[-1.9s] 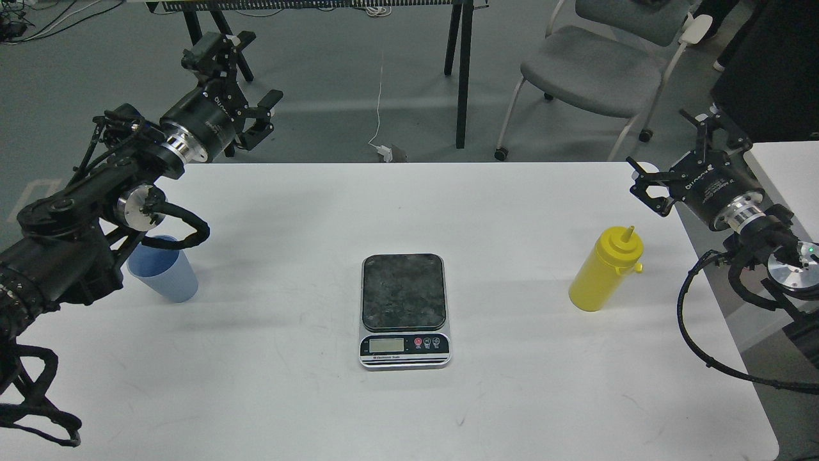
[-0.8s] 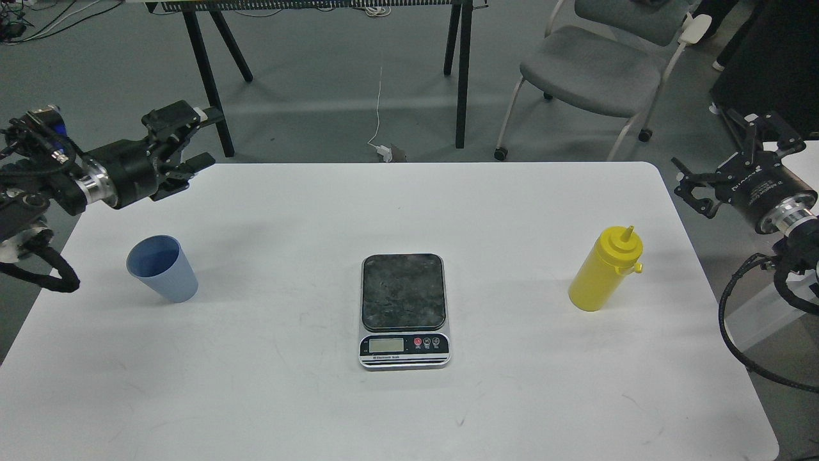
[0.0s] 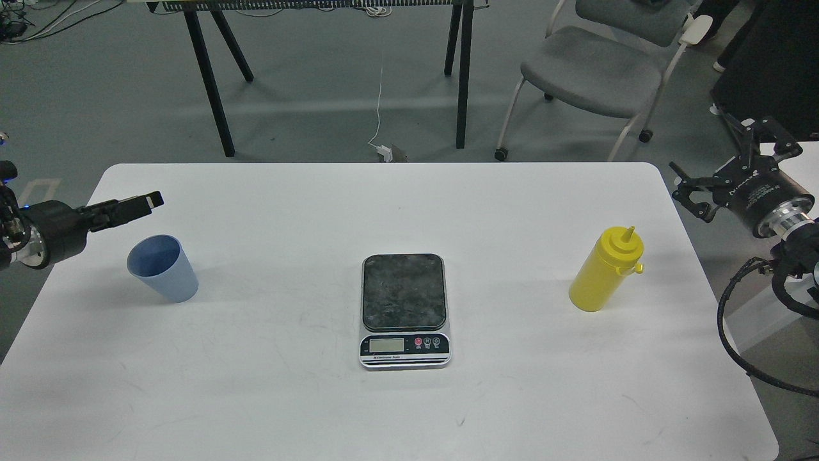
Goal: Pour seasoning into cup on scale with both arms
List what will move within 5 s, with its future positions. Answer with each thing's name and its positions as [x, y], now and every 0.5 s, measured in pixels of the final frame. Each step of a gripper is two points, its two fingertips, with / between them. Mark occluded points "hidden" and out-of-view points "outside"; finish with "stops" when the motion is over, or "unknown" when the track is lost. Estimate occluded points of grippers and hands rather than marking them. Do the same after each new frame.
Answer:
blue plastic cup: [162, 269] [162, 269] [161, 271] [159, 274] [157, 269] [177, 252] [267, 212] [364, 238] [404, 259] [396, 267] [402, 269]
robot's left gripper: [161, 203]/[122, 210] [156, 235]/[114, 240] [156, 250]/[120, 255] [150, 264]/[126, 266] [137, 269]/[136, 269] [151, 251]/[151, 251] [260, 201]/[259, 201] [367, 224]/[366, 223] [402, 245]/[400, 244] [392, 252]/[390, 250] [403, 263]/[388, 246]
robot's right gripper: [729, 117]/[677, 160] [719, 122]/[668, 165] [718, 123]/[667, 166] [717, 124]/[666, 167] [713, 125]/[663, 168] [714, 126]/[664, 168] [717, 127]/[666, 169] [717, 132]/[667, 173] [712, 140]/[662, 180] stops

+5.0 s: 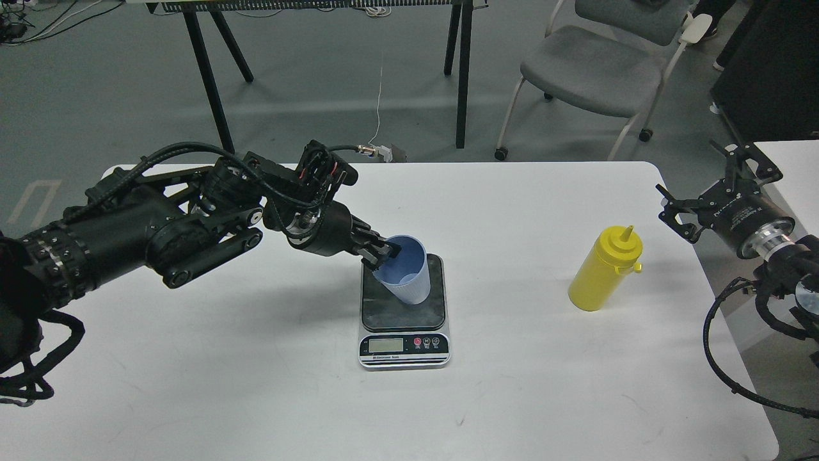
blue plastic cup: [402, 269] [412, 269] [420, 269] stops
yellow squeeze bottle: [605, 269] [605, 269] [605, 269] [605, 269] [605, 269] [601, 268] [612, 262] [544, 221] [483, 188] [457, 175] [431, 162]
robot's left gripper: [404, 263]/[388, 245] [420, 230]/[391, 209] outside [136, 38]/[174, 88] [122, 55]/[159, 104] [126, 60]/[162, 108] [122, 64]/[158, 112] [125, 64]/[160, 112] [132, 65]/[168, 112] [146, 67]/[181, 115] [150, 68]/[184, 115]
robot's right gripper: [714, 142]/[664, 182] [712, 142]/[662, 183] [790, 161]/[732, 199] [725, 264]/[672, 293] [684, 262]/[632, 286] [647, 249]/[597, 271] [603, 249]/[593, 253] [574, 203]/[572, 205] [466, 172]/[468, 174] [440, 159]/[442, 159] [419, 171]/[421, 172]

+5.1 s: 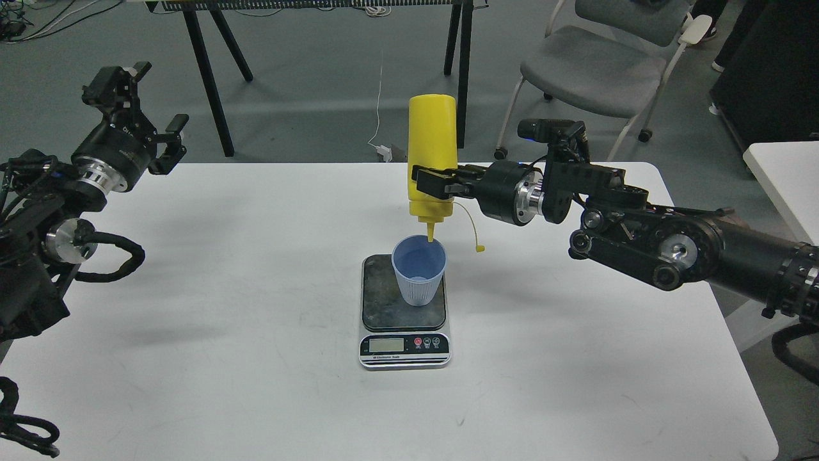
yellow squeeze bottle: [433, 159] [430, 156] [453, 145] [488, 126] [625, 153] [664, 194] [638, 223] [623, 246] [617, 254] [615, 259] [621, 271]
robot's left gripper: [149, 68]/[184, 115] [150, 68]/[185, 116] [150, 68]/[185, 116] [158, 69]/[192, 116] [171, 70]/[205, 117] stops
robot's right gripper: [420, 170]/[421, 170] [418, 169]/[420, 169] [423, 161]/[425, 161] [470, 122]/[471, 123] [639, 111]/[636, 114] [656, 182]/[653, 183] [642, 212]/[638, 212] [619, 231]/[613, 232] [629, 233]/[604, 238] [644, 237]/[591, 247] [643, 245]/[588, 257]

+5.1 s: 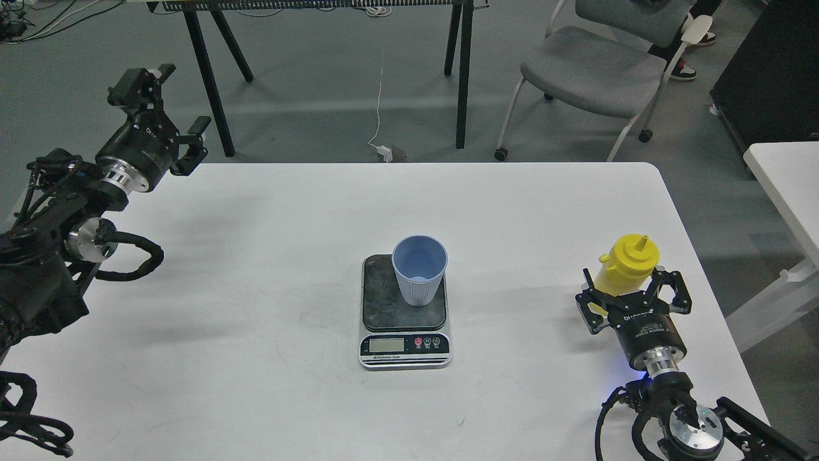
robot's left gripper: [174, 69]/[207, 117] [175, 70]/[208, 117] [172, 68]/[205, 116] [162, 72]/[196, 119] [125, 56]/[166, 104] outside/[167, 47] outside/[285, 53] [390, 161]/[361, 172] [406, 210]/[372, 205] [422, 184]/[389, 187] outside/[233, 35]
robot's right gripper: [644, 253]/[589, 265] [697, 302]/[641, 318] outside/[803, 236] outside/[779, 50] [737, 29]/[669, 71] [616, 67]/[567, 112] [618, 67]/[570, 113] [632, 63]/[583, 110] [642, 62]/[592, 108] [665, 56]/[612, 103] [664, 58]/[611, 104]

